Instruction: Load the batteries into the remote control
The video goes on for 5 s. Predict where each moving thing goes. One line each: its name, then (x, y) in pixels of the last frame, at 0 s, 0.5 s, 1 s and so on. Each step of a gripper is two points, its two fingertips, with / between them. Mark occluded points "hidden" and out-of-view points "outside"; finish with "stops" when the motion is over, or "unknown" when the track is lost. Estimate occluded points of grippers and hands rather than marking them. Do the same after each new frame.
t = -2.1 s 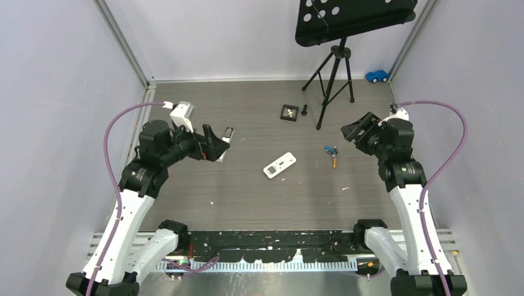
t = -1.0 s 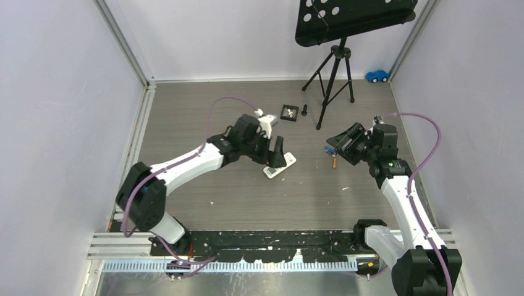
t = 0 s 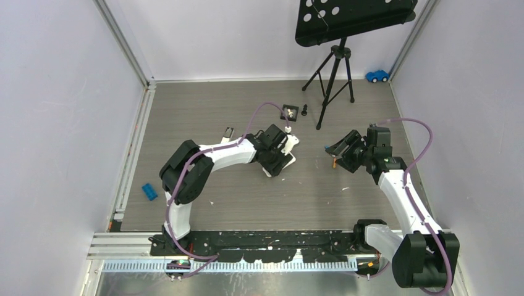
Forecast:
white remote control: (279, 164) (287, 165) (307, 157) (316, 150) (316, 142) (296, 148) (291, 145) (290, 144) (289, 146) (283, 150) (272, 161)
grey battery cover: hidden hidden hidden hidden (324, 141) (302, 147) (298, 143) (296, 143) (296, 145) (290, 150) (278, 162)
robot's left gripper: (271, 165)/(278, 173) (279, 166)/(286, 173) (302, 165)/(309, 165) (314, 155)/(319, 150) (292, 144)/(301, 149) (283, 151)/(290, 157) (280, 148)/(290, 153) (280, 146)/(289, 151) (279, 144)/(286, 148) (279, 148)/(283, 149) (266, 162)/(269, 161)
robot's right gripper: (327, 150)/(336, 160) (319, 147)/(328, 160) (313, 138)/(315, 152) (317, 128)/(314, 137) (315, 128)/(314, 141) (293, 137)/(294, 150) (288, 134)/(289, 148) (285, 134)/(286, 148) (284, 136)/(286, 150) (282, 136)/(288, 157) (291, 160)/(296, 164)

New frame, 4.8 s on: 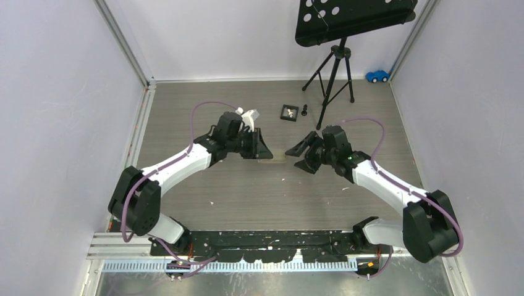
white remote control: (273, 156) (270, 170) (268, 179) (265, 180) (263, 178) (261, 176) (256, 170) (245, 164) (254, 162) (267, 176) (266, 180)
grey battery cover: (279, 156) (277, 172) (275, 182) (273, 182) (270, 181) (269, 178) (267, 167) (278, 178) (282, 182) (282, 182) hidden
robot's left gripper: (268, 156)/(272, 155) (265, 172)/(268, 171) (263, 176)/(266, 175) (262, 176)/(265, 175) (259, 176)/(262, 174) (256, 173)/(260, 172) (252, 166)/(256, 165) (241, 157)/(246, 157) (250, 157)/(254, 157) (259, 169)/(261, 170) (261, 176)/(261, 178)
robot's right gripper: (286, 153)/(295, 164) (285, 164)/(292, 169) (277, 174)/(283, 178) (273, 176)/(280, 180) (271, 173)/(274, 178) (270, 169)/(272, 175) (271, 159)/(275, 164) (290, 168)/(301, 175) (282, 166)/(295, 167) (277, 174)/(285, 167) (273, 192)/(275, 181)

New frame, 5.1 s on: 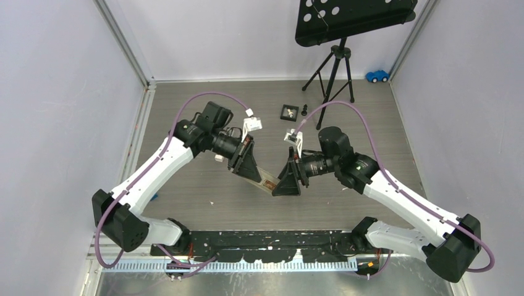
white remote control: (265, 181) (269, 170) (268, 150) (264, 139) (256, 135) (247, 146) (245, 156) (248, 156) (250, 155) (255, 153) (258, 154)
orange and black battery: hidden hidden (334, 162) (334, 162) hidden (334, 162) (334, 162) (331, 162) (324, 163) (294, 152) (275, 151)
robot's left gripper: (261, 176)/(261, 179) (267, 156)/(269, 166) (268, 123)/(269, 128) (273, 123)/(272, 125) (264, 118)/(264, 119) (244, 135)/(248, 136) (250, 143)/(253, 143) (253, 143)/(255, 143) (255, 141)/(258, 142) (258, 139)/(260, 139) (262, 141)/(264, 139)
robot's right gripper: (272, 193)/(274, 183) (270, 185)/(271, 181) (265, 160)/(266, 157) (263, 151)/(264, 149) (266, 151)/(273, 147) (314, 137)/(328, 142) (331, 157)/(342, 162) (333, 160)/(337, 162) (333, 161)/(334, 162) (294, 141)/(295, 141) (263, 143)/(264, 143)

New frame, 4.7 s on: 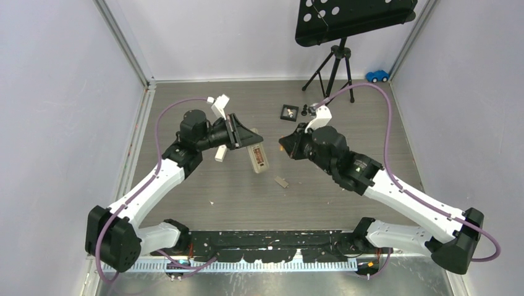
white remote control: (257, 152) (258, 155) (259, 157) (260, 153) (260, 147) (259, 139) (260, 141) (260, 142) (260, 142) (255, 147) (251, 151)
orange and black battery: (282, 147) (272, 153) (263, 159) (263, 154) (263, 147) (263, 139) (264, 141) (264, 142) (263, 143) (257, 151) (253, 157)
robot's left gripper: (260, 139)/(262, 138) (263, 140)/(265, 138) (263, 144)/(265, 141) (263, 142)/(265, 140) (262, 133)/(264, 131) (259, 125)/(261, 122) (260, 127)/(262, 124) (260, 128)/(262, 125) (260, 127)/(262, 124) (258, 128)/(260, 126) (256, 139)/(258, 140)
robot's right gripper: (282, 140)/(283, 140) (261, 145)/(262, 145) (260, 150)/(264, 147) (260, 157)/(275, 149) (281, 136)/(293, 148) (271, 134)/(272, 153) (261, 129)/(261, 149) (258, 132)/(257, 144) (258, 133)/(258, 142) (269, 129)/(270, 143) (308, 131)/(325, 141)

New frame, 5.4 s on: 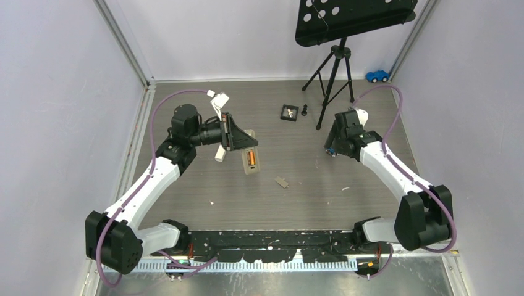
white remote control: (251, 152) (251, 152) (251, 152) (251, 152) (249, 154) (247, 158) (244, 158) (237, 159) stops
orange and black battery: (252, 159) (252, 159) (252, 159) (252, 159) (251, 161) (250, 163) (247, 163) (240, 162) (238, 162) stops
orange and black battery: (336, 150) (336, 150) (336, 150) (337, 150) (304, 171) hidden (301, 172) (301, 172) (301, 172) (301, 172) (299, 165)
robot's left gripper: (256, 140)/(257, 141) (256, 140)/(258, 141) (256, 140)/(258, 142) (256, 140)/(258, 141) (254, 143)/(256, 143) (252, 146)/(255, 146) (249, 147)/(252, 147) (237, 146)/(240, 145) stops
robot's right gripper: (330, 145)/(345, 151) (337, 151)/(343, 153) (337, 151)/(342, 152) (339, 150)/(340, 150) (304, 169)/(305, 170) (306, 179)/(307, 182) (300, 156)/(308, 162) (303, 152)/(315, 148) (303, 173)/(312, 165) (301, 174)/(308, 165) (302, 170)/(302, 170)

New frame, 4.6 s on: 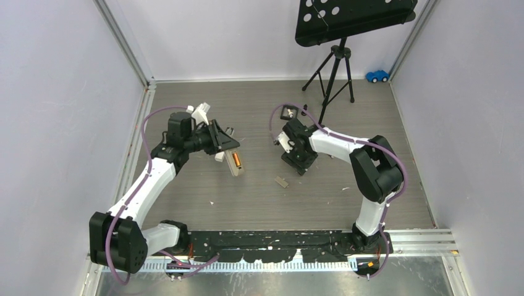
white remote control: (234, 159) (236, 156) (241, 155) (259, 155) (267, 155) (268, 155) (268, 154) (267, 153) (266, 146) (265, 135) (264, 133)
orange and black battery: (237, 161) (238, 158) (243, 156) (261, 157) (268, 155) (269, 155) (269, 154) (268, 152) (267, 144) (267, 133) (267, 131)
orange and black battery: (301, 172) (299, 164) (293, 156) (273, 148) (271, 155) hidden hidden (266, 152) (266, 146) (265, 135) (265, 133)
robot's left gripper: (235, 145)/(238, 143) (236, 145)/(238, 143) (239, 139)/(241, 138) (259, 141)/(261, 140) (268, 140)/(269, 138) (269, 141)/(270, 139) (269, 141)/(270, 140) (269, 140)/(270, 138) (266, 134)/(266, 132) (263, 122)/(262, 119) (263, 121)/(262, 118)
robot's right gripper: (301, 174)/(308, 166) (302, 170)/(302, 169) (297, 154)/(298, 154) (277, 154)/(277, 154) (275, 164)/(275, 163) (275, 163)/(276, 163) (273, 164)/(276, 162) (268, 162)/(276, 157) (273, 150)/(291, 147) (272, 138)/(280, 147) (269, 133)/(273, 141)

